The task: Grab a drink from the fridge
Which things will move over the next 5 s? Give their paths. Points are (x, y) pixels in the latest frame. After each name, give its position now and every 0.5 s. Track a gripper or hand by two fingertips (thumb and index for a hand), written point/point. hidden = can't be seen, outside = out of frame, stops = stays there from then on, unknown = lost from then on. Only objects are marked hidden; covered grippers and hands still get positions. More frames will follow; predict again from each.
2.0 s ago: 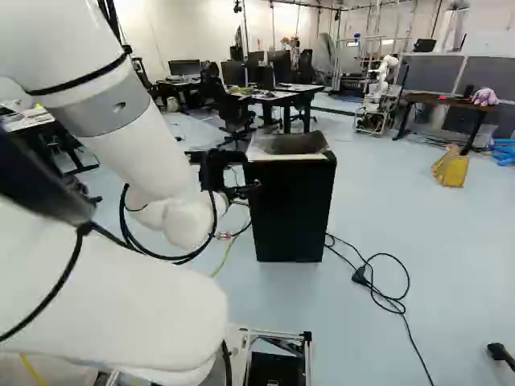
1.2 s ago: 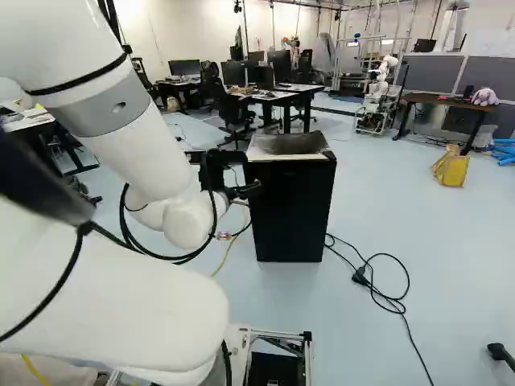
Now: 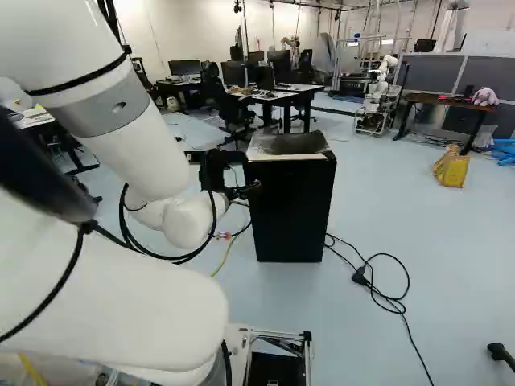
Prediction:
black gripper with orange fingertips: (259, 183)/(228, 175) (258, 182)/(227, 174) (256, 181)/(224, 173) (253, 180)/(222, 172) (251, 178)/(220, 170) (247, 177)/(216, 171) (242, 180)/(210, 173) (239, 182)/(207, 176) (238, 183)/(206, 177) (237, 184)/(205, 179) (239, 186)/(211, 181)

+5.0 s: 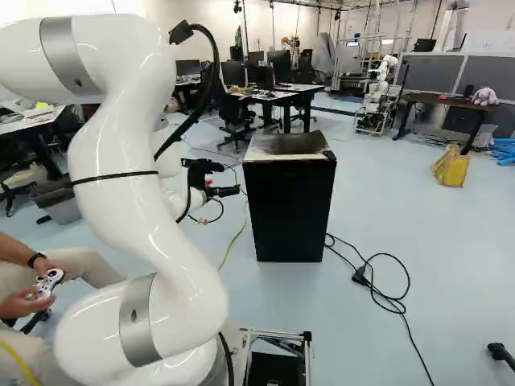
black gripper with orange fingertips: (239, 186)/(211, 181) (243, 188)/(218, 182) (248, 186)/(225, 178) (252, 183)/(230, 173) (255, 182)/(236, 170) (256, 181)/(238, 168) (257, 180)/(239, 166) stops

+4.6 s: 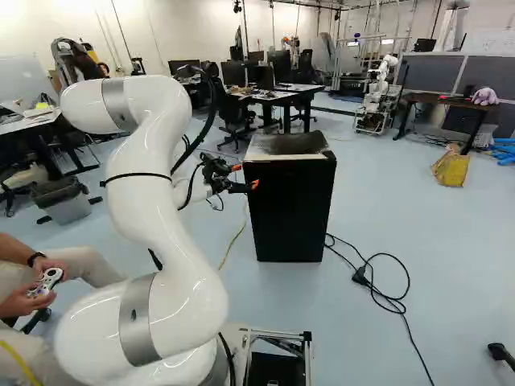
black mini fridge door: (290, 211) (290, 211) (290, 211) (290, 212) (290, 215) (290, 218) (290, 217) (290, 218) (291, 220) (292, 224) (296, 229)
black gripper with orange fingertips: (258, 181)/(241, 166) (260, 182)/(242, 167) (261, 183)/(244, 167) (262, 184)/(245, 168) (263, 187)/(246, 170) (262, 190)/(246, 174) (263, 193)/(245, 177) (264, 196)/(245, 179) (267, 198)/(248, 181) (272, 205)/(255, 184) (280, 215)/(267, 189)

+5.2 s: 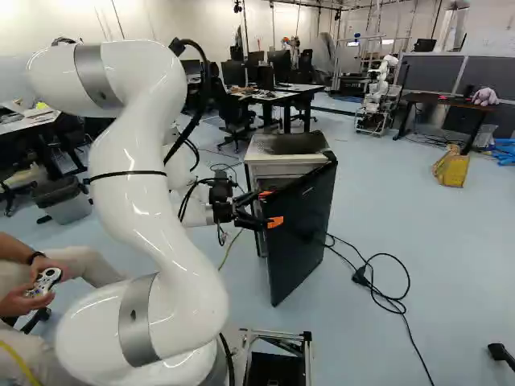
black mini fridge door: (299, 231) (307, 236) (313, 239) (318, 240) (327, 241) (342, 242) (356, 243) stops
black gripper with orange fingertips: (283, 220)/(274, 192) (291, 235)/(287, 203) (300, 244)/(303, 211) (309, 244)/(319, 211) (321, 240)/(335, 207) (335, 236)/(352, 203) (349, 233)/(370, 200) (355, 228)/(367, 195) (365, 220)/(367, 187) (372, 210)/(361, 179) (364, 201)/(345, 174)

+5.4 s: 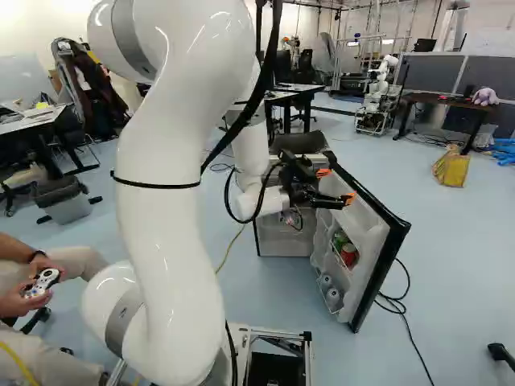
black gripper with orange fingertips: (355, 195)/(331, 170) (340, 190)/(311, 171) (323, 189)/(294, 175) (308, 189)/(278, 180) (303, 193)/(274, 186) (303, 199)/(274, 192) (303, 204)/(275, 198) (302, 209)/(276, 203) (302, 214)/(276, 207) stops
human hand on the left: (35, 281)/(51, 294) (35, 281)/(51, 293) (37, 281)/(55, 292) (40, 281)/(59, 292) (50, 282)/(68, 293) (65, 278)/(83, 288) (68, 276)/(85, 285) (70, 273)/(88, 281) (71, 271)/(89, 279) (79, 268)/(94, 277) (87, 274)/(100, 279)
human hand on the right: (31, 278)/(60, 279) (31, 278)/(60, 279) (35, 276)/(63, 278) (41, 275)/(67, 278) (52, 275)/(75, 277) (69, 272)/(91, 272) (72, 268)/(93, 269) (75, 265)/(95, 266) (75, 264)/(96, 264) (80, 262)/(102, 262) (89, 268)/(111, 266)

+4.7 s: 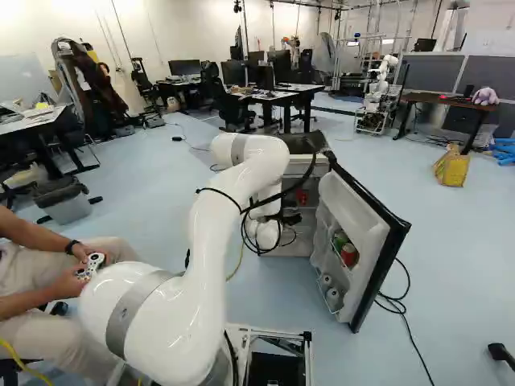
black gripper with orange fingertips: (299, 214)/(274, 207) (298, 211)/(274, 206) (297, 209)/(272, 205) (295, 206)/(271, 204) (291, 204)/(268, 203) (289, 202)/(267, 202) (288, 200)/(266, 200) (287, 198)/(265, 198) (287, 196)/(264, 196) stops
human hand on the left: (84, 267)/(97, 276) (89, 278)/(103, 281) (90, 287)/(105, 290) stops
human hand on the right: (85, 261)/(106, 261) (92, 273)/(113, 269) (93, 279)/(115, 273) stops

